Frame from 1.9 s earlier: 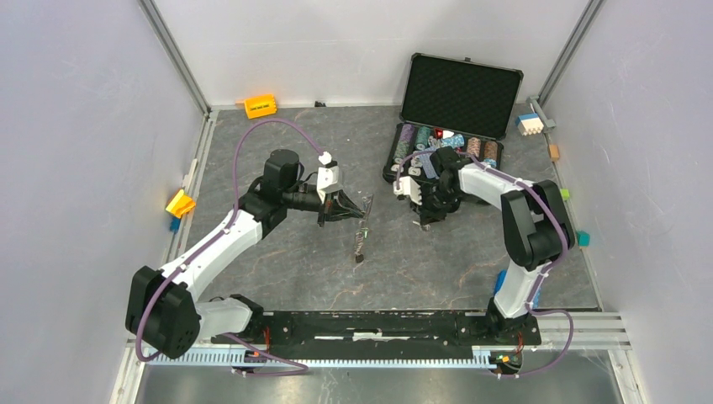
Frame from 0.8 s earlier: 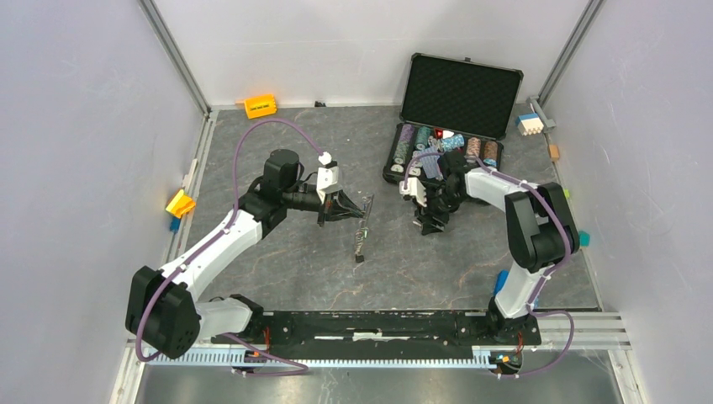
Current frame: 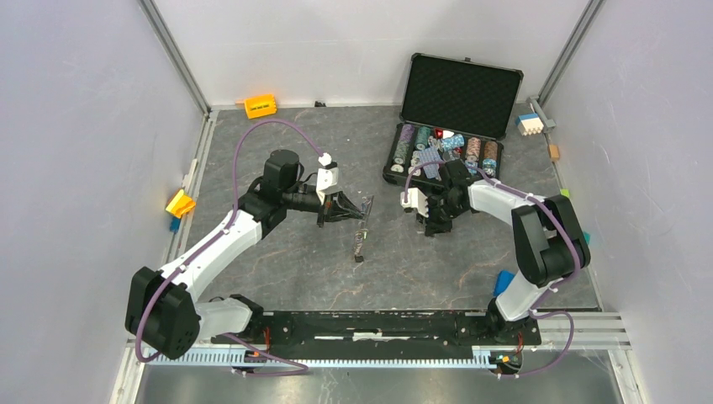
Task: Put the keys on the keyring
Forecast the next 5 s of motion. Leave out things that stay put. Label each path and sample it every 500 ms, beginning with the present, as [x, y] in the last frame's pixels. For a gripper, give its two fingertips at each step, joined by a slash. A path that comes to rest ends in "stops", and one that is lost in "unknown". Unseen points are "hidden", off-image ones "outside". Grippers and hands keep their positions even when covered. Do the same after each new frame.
robot's right gripper: [426, 232]/[426, 232] [427, 232]/[427, 232] [431, 232]/[431, 227] [437, 232]/[439, 222] [438, 237]/[442, 225] [438, 240]/[444, 229] [435, 239]/[439, 231] [433, 238]/[436, 233] [430, 236]/[433, 232] stops

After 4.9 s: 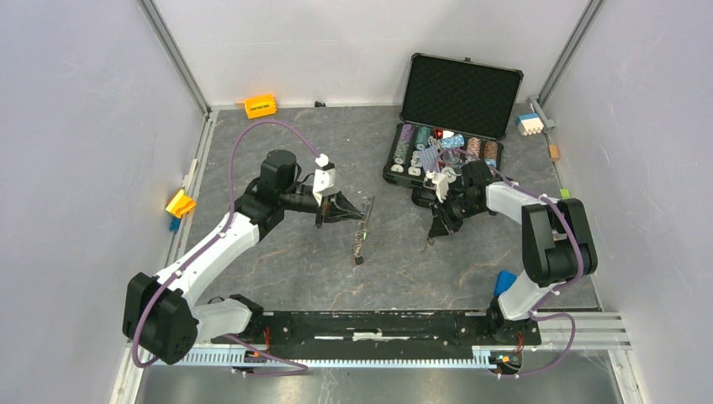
large keyring with hanging keys and black tag: [363, 230] [363, 230] [363, 229] [368, 219] [373, 209] [380, 208] stops
small silver key: [430, 242] [429, 243] [427, 236] [416, 219] [404, 200] [387, 191] [385, 190] stops
robot's left gripper: [362, 216]/[362, 216] [362, 216]/[362, 216] [363, 215]/[363, 215] [365, 201]/[365, 201] [375, 186]/[375, 186] [379, 189]/[379, 189] [380, 191]/[380, 191] stops
robot's right gripper: [429, 235]/[431, 233] [429, 235]/[429, 234] [428, 230]/[428, 230] [420, 220]/[420, 220] [404, 195]/[404, 195] [388, 186]/[388, 186] stops

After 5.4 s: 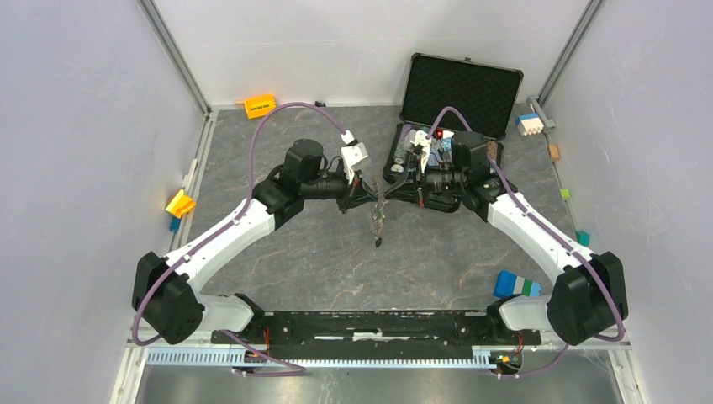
large keyring with hanging keys and black tag: [379, 215] [379, 215] [379, 218] [380, 222] [382, 227] [381, 233] [381, 233] [379, 232] [377, 230] [377, 228] [380, 222]
small silver key: [384, 200] [384, 201] [386, 205] [387, 209] [388, 216] [387, 221] [386, 219] [386, 217] [385, 214] [384, 209] [390, 209]
robot's left gripper: [378, 198]/[378, 198] [379, 198]/[379, 198] [379, 202]/[379, 202] [379, 205]/[379, 205] [380, 212]/[380, 212] [380, 217]/[380, 217] [380, 216]/[380, 216] [379, 213]/[379, 213] [379, 211]/[379, 211] [379, 207]/[379, 207] [380, 200]/[380, 200]
robot's right gripper: [385, 193]/[385, 193] [385, 195]/[385, 195] [386, 199]/[386, 199] [387, 203]/[387, 203] [389, 211]/[389, 211] [389, 217]/[389, 217] [387, 214]/[387, 214] [385, 207]/[385, 207] [387, 210]/[387, 210] [384, 206]/[384, 206] [393, 205]/[393, 205]

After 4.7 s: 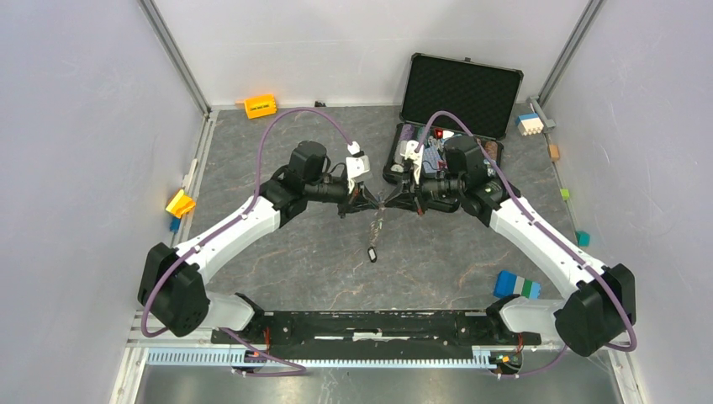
small silver key: [383, 206] [390, 208] [387, 201] [385, 193] [387, 191] [392, 193] [393, 208] [390, 211] [388, 210] stops
robot's right gripper: [385, 202]/[385, 202] [393, 203]/[393, 203] [389, 195]/[389, 195] [387, 189]/[387, 189] [387, 188]/[387, 188] [397, 184]/[397, 184] [398, 207]/[398, 207] [392, 204]/[392, 204] stops

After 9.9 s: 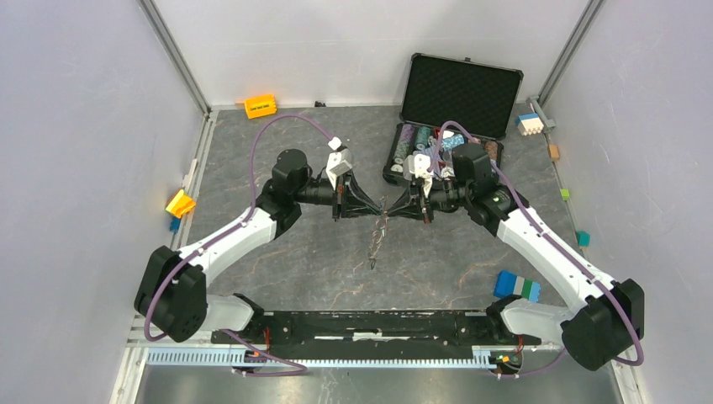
small silver key: [385, 215] [385, 216] [385, 217] [386, 217] [386, 216] [386, 215] [386, 206] [386, 196] [385, 200] [394, 220] [381, 227]
robot's left gripper: [381, 212]/[381, 212] [381, 212]/[381, 212] [381, 212]/[381, 212] [382, 212]/[382, 212] [382, 211]/[382, 211] [379, 204]/[379, 204] [379, 200]/[379, 200] [377, 184]/[377, 184] [379, 200]/[379, 200] [376, 213]/[376, 213] [377, 218]/[377, 218]
robot's right gripper: [387, 212]/[387, 212] [388, 211]/[388, 211] [388, 213]/[388, 213] [387, 216]/[387, 216] [387, 219]/[387, 219] [388, 219]/[388, 219] [388, 201]/[388, 201] [389, 191]/[389, 191] [386, 198]/[386, 198] [397, 216]/[397, 216] [382, 224]/[382, 224]

